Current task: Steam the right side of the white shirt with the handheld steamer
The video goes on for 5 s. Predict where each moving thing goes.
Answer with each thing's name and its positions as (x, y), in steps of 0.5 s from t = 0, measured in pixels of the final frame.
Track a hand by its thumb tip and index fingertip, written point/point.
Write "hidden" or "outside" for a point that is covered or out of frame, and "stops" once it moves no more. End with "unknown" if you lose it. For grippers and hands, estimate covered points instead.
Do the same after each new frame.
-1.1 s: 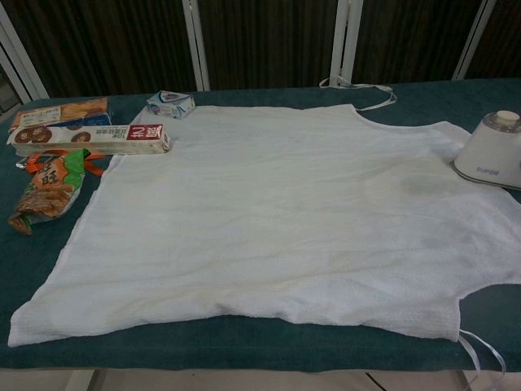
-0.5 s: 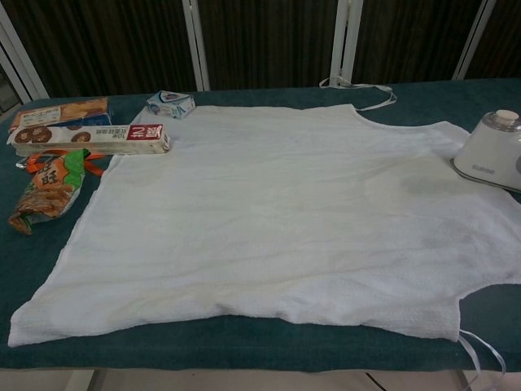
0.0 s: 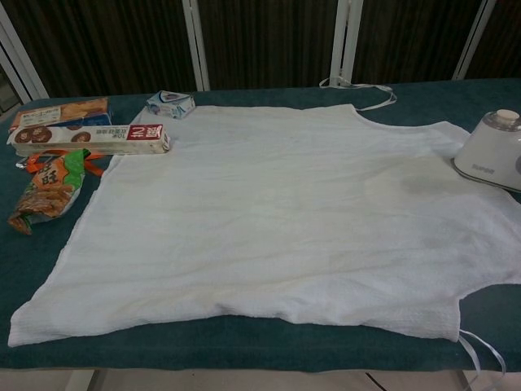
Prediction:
white handheld steamer: (519, 154) (518, 157) (516, 162) (510, 159) (499, 149) (487, 134) (482, 136) (427, 152) (391, 184) (376, 193) (380, 175)
five-fingered robot hand: outside outside outside outside outside (518, 145)/(501, 110) (514, 146)/(496, 111) (462, 154)/(434, 128) (429, 187)/(396, 158) (415, 196)/(382, 167) (414, 178)/(387, 149)

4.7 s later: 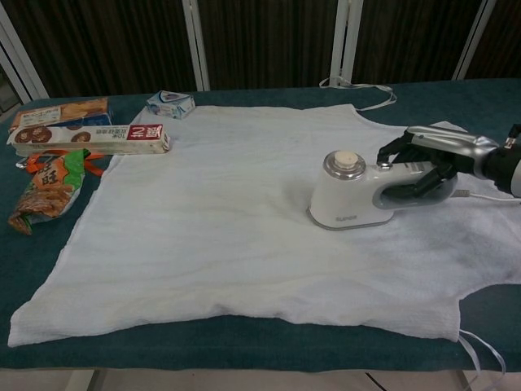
white handheld steamer: (375, 190) (383, 165) (373, 169) (351, 185) (358, 175) (381, 151) (462, 134) (507, 151) (518, 164) stops
five-fingered robot hand: (413, 192)/(382, 163) (415, 169)/(390, 140) (404, 173)/(380, 144) (384, 188)/(357, 159) (388, 178)/(364, 149) (406, 154)/(387, 125) (497, 144)/(474, 108) outside outside outside outside

